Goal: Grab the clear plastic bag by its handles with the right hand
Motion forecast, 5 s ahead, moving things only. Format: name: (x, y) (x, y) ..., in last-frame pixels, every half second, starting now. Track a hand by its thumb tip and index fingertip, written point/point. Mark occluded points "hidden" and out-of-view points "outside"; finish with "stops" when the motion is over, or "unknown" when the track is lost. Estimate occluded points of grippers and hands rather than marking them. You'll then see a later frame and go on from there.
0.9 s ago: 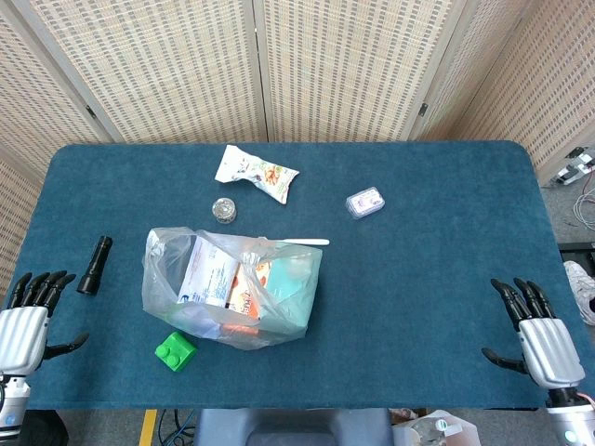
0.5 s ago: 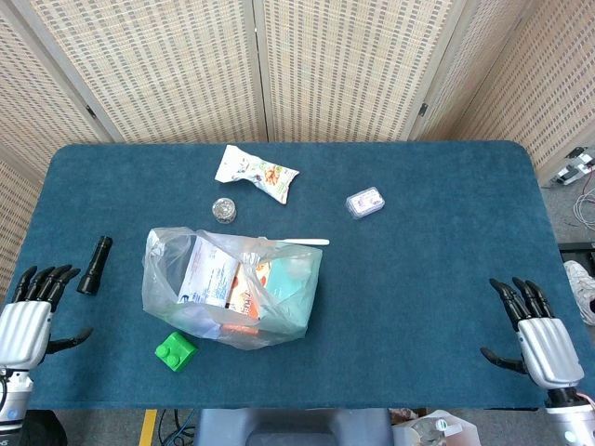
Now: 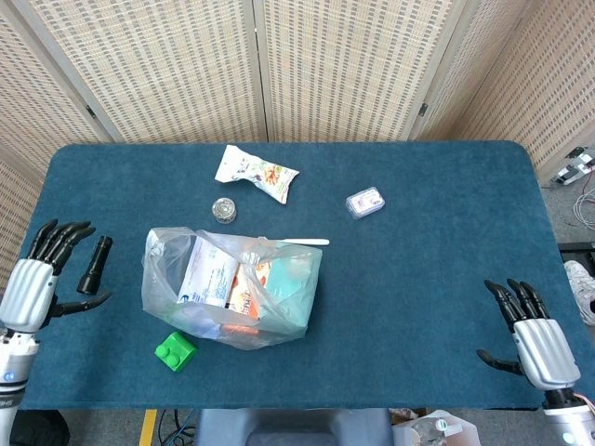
left robot hand: (112, 294)/(95, 229) (138, 276)/(129, 201) (170, 262)/(171, 188) (197, 246)/(195, 195) (194, 235)/(191, 196) (191, 231)/(187, 191) (188, 229)/(184, 188) (185, 228)/(182, 188) (182, 229)/(178, 188) stops
right robot hand: (477, 350)/(485, 282) (470, 353)/(474, 284) (457, 355)/(456, 284) (424, 353)/(414, 284) (373, 353)/(355, 282) (326, 350)/(309, 273) (282, 349)/(259, 272) (254, 342)/(231, 290) (260, 325)/(255, 308) (285, 323)/(277, 308) (261, 357)/(218, 293)

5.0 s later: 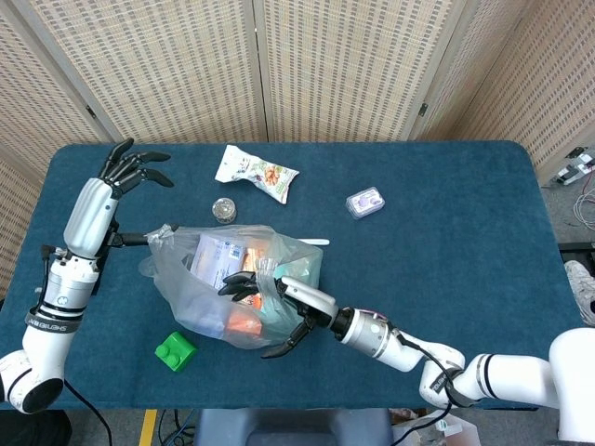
clear plastic bag with groceries: (236, 284) (238, 285) (245, 284) (249, 286) (251, 288) (250, 288) (251, 287) (252, 287) (256, 285) (262, 287) (264, 290)
left robot hand: (178, 227)/(174, 185) (183, 229)/(179, 188) (209, 237)/(210, 194) (243, 249)/(254, 194) (263, 247)/(275, 171) (255, 242)/(262, 156) (215, 229)/(214, 144) (169, 219)/(157, 136) (131, 227)/(113, 147) (113, 251)/(101, 178) (107, 272)/(97, 202)
right robot hand: (261, 357)/(218, 293) (254, 357)/(210, 273) (245, 345)/(205, 263) (244, 344)/(201, 261) (239, 347)/(196, 268) (235, 340)/(205, 295) (238, 327)/(222, 301) (242, 310)/(232, 297) (247, 286)/(238, 286) (245, 264)/(242, 276) (237, 255)/(239, 273)

